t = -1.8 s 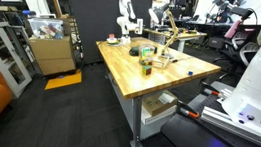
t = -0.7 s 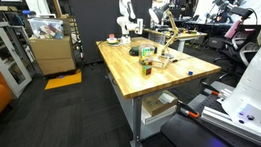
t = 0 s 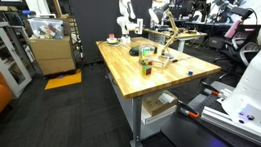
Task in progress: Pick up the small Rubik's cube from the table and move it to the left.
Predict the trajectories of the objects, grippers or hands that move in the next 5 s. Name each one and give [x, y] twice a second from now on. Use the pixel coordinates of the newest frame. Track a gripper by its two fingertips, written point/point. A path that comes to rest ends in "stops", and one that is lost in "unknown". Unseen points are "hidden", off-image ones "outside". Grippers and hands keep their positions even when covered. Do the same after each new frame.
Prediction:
gripper: [203, 22]/[192, 22] [208, 24]/[196, 25] [209, 24]/[196, 25] [210, 27]/[197, 28] [208, 42]/[195, 41] [208, 41]/[195, 40] [206, 49]/[193, 48] [203, 60]/[189, 58] [202, 60]/[189, 58] [201, 64]/[188, 63] [200, 69]/[187, 68]

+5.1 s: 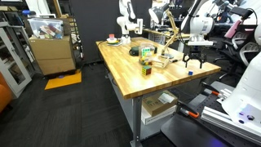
small Rubik's cube: [190, 73] [190, 73] [190, 73] [190, 73] [190, 73] [190, 73] [190, 73] [191, 73] [184, 69] [179, 69] [173, 69]
gripper: [200, 69]/[187, 68] [200, 69]/[187, 69] [200, 70]/[187, 70] [201, 72]/[188, 72] [200, 72]/[187, 71] [199, 72]/[187, 71] [196, 73]/[188, 72] [194, 73]/[189, 73] [187, 70]/[183, 70] [175, 67]/[171, 68] [170, 69]/[166, 70]

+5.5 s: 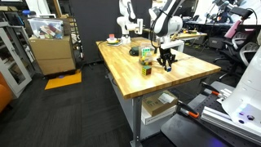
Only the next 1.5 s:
small Rubik's cube: [168, 69] [164, 70] [160, 70] [158, 71]
gripper: [170, 69]/[166, 70] [163, 71]/[160, 72] [160, 69]/[156, 71] [160, 65]/[152, 68]

